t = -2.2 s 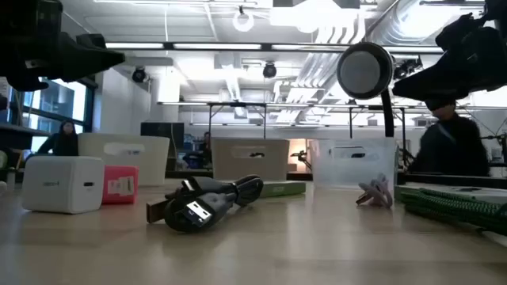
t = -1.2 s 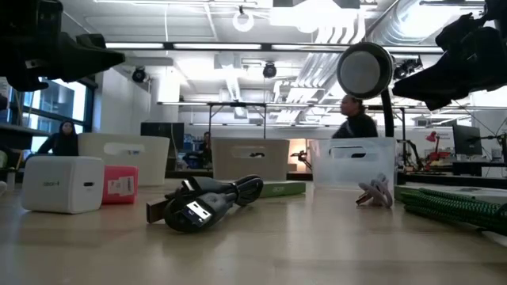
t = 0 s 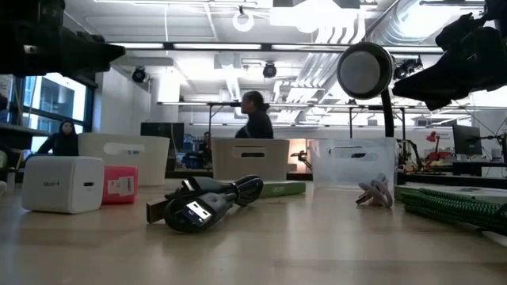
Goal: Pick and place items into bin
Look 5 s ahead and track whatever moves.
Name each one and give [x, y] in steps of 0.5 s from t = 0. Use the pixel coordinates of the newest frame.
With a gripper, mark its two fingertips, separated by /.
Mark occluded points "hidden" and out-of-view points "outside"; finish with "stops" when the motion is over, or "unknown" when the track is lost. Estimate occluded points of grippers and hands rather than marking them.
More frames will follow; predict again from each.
robot's left gripper: [122, 39]/[122, 39] [123, 29]/[123, 29] [123, 16]/[123, 16] [121, 15]/[121, 15] outside outside outside outside outside outside outside
robot's right gripper: [395, 89]/[391, 93] [394, 88]/[391, 92] [396, 18]/[391, 33] [397, 15]/[391, 30] outside/[393, 13] outside outside [403, 16]/[390, 30] [383, 68]/[369, 77] [382, 128]/[364, 130] [384, 163]/[359, 162]

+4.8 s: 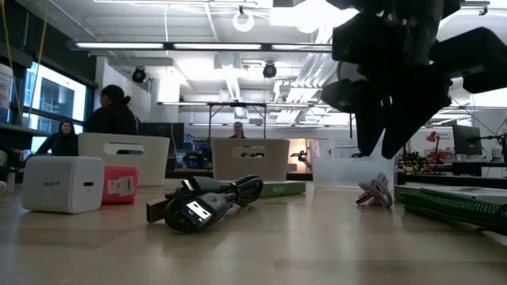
pale pink coiled cable: [375, 191] [375, 191] [376, 192] [375, 190] [359, 165] [331, 116] [353, 101] [358, 117] [363, 129] [353, 168] [350, 179]
robot's right gripper: [385, 158]/[365, 158] [388, 180]/[359, 177] [391, 199]/[363, 195] [374, 204]/[363, 202] [338, 177]/[335, 176] [315, 118]/[314, 118] [340, 107]/[339, 107] [346, 125]/[345, 124] [351, 138]/[350, 137] [359, 141]/[355, 139] [352, 87]/[347, 89]

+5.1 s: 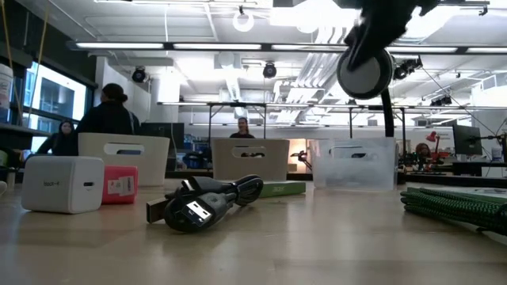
robot's left gripper: outside outside outside outside outside outside outside outside [107, 3]/[107, 3] outside outside
robot's right gripper: [352, 65]/[347, 70] [390, 55]/[373, 64] [433, 88]/[397, 93] [478, 147]/[430, 144] [493, 177]/[439, 169] [402, 77]/[367, 86] outside/[444, 22] outside [471, 16]/[472, 17] outside [497, 191]/outside

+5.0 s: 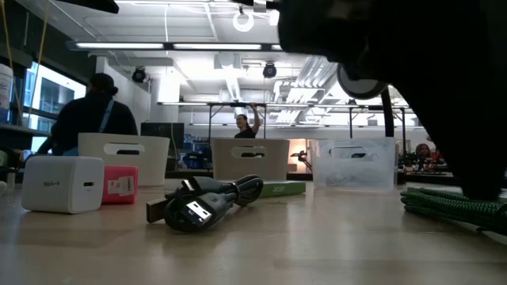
green braided cable: [463, 211] [463, 211] [434, 213] [423, 214] [434, 92] [394, 36] [379, 80] [367, 106] [358, 117] [354, 136] [355, 161]
robot's right gripper: [497, 191]/outside outside outside outside [465, 98]/[470, 98] [399, 46]/[400, 46] [390, 89]/[391, 89] [379, 114]/[381, 114] [361, 123]/[362, 123] [359, 136]/[360, 136] [356, 137]/[363, 136]

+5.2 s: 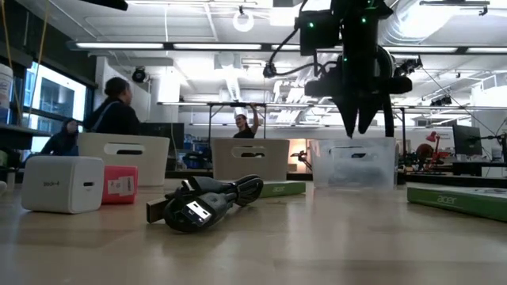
robot's right gripper: [352, 136]/[362, 135] [314, 80]/[321, 83] [263, 37]/[267, 45] [256, 45]/[258, 54] [236, 94]/[234, 99] [245, 126]/[233, 126] [238, 147]/[223, 145] [225, 123]/[223, 128] [230, 36]/[234, 47] [243, 2]/[246, 14] [221, 99]/[216, 107]

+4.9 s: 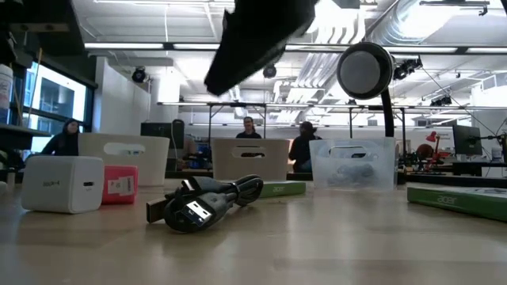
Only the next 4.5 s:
black USB cable: [206, 203] [205, 202] [205, 202] [198, 201] [205, 199] [208, 198] [221, 156] [237, 103] [253, 50] hidden
robot's left gripper: outside outside outside outside outside outside outside outside outside [11, 66]/[11, 66]
robot's right gripper: [215, 85]/[213, 93] [238, 145]/[229, 145] [238, 183]/[224, 176] [236, 197]/[221, 190] [231, 188]/[215, 180] [248, 204]/[231, 197] [261, 207]/[259, 206] [254, 131]/[253, 132] [261, 47]/[261, 48] [306, 11]/[306, 12]

